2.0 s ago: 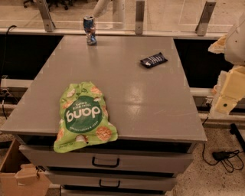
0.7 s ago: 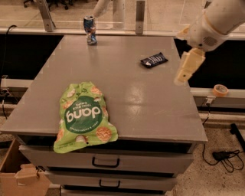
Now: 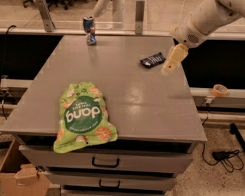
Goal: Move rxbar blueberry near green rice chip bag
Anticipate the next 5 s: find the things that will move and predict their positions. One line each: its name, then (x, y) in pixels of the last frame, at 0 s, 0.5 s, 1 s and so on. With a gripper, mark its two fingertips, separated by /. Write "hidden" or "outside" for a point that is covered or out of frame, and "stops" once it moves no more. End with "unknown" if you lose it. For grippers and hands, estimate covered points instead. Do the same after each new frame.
dark blue snack bar: (154, 60) (154, 60) (154, 60) (154, 60) (154, 60) (154, 60) (153, 59) (152, 57) (151, 54) (150, 46) (148, 25)
robot gripper: (164, 73)/(168, 60) (158, 72)/(163, 59) (151, 69)/(157, 57) (147, 67)/(153, 57) (145, 66)/(151, 56) (145, 65)/(150, 57) (145, 64)/(149, 57) (146, 62)/(148, 56) (145, 59)/(148, 54) (145, 51)/(147, 45) (143, 33)/(146, 25)

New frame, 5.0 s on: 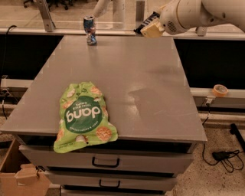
dark blue snack bar: (148, 25) (146, 32) (141, 45) (135, 61) (129, 73) (121, 81) (114, 90) (109, 92) (111, 97) (115, 101) (115, 101)
robot gripper: (143, 33)/(146, 25) (140, 39)/(143, 32) (136, 51)/(139, 44) (131, 67)/(134, 60) (125, 78)/(128, 71) (117, 87)/(120, 80) (110, 95)/(113, 88) (105, 97)/(109, 88) (102, 100)/(108, 89) (107, 96)/(113, 84) (122, 77)/(127, 66)

